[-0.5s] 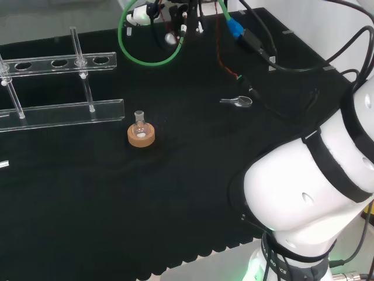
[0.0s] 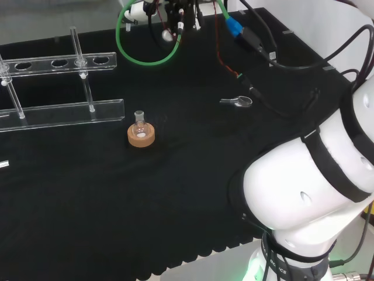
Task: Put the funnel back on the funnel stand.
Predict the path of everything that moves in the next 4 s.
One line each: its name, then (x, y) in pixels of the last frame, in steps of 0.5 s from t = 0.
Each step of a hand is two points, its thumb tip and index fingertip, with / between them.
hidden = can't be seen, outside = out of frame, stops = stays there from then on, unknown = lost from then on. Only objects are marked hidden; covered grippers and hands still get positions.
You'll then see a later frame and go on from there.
translucent plastic funnel: (127, 5) (117, 9) (107, 14) (98, 20) (102, 34) (105, 41) (99, 56) stops
robot hand: (124, 19)/(133, 10) (115, 24)/(123, 15) (107, 30)/(114, 20) (97, 36)/(105, 26) (99, 50)/(108, 38) (104, 58)/(110, 45) (98, 61)/(106, 48) (101, 50)/(112, 38) (117, 23)/(130, 14)

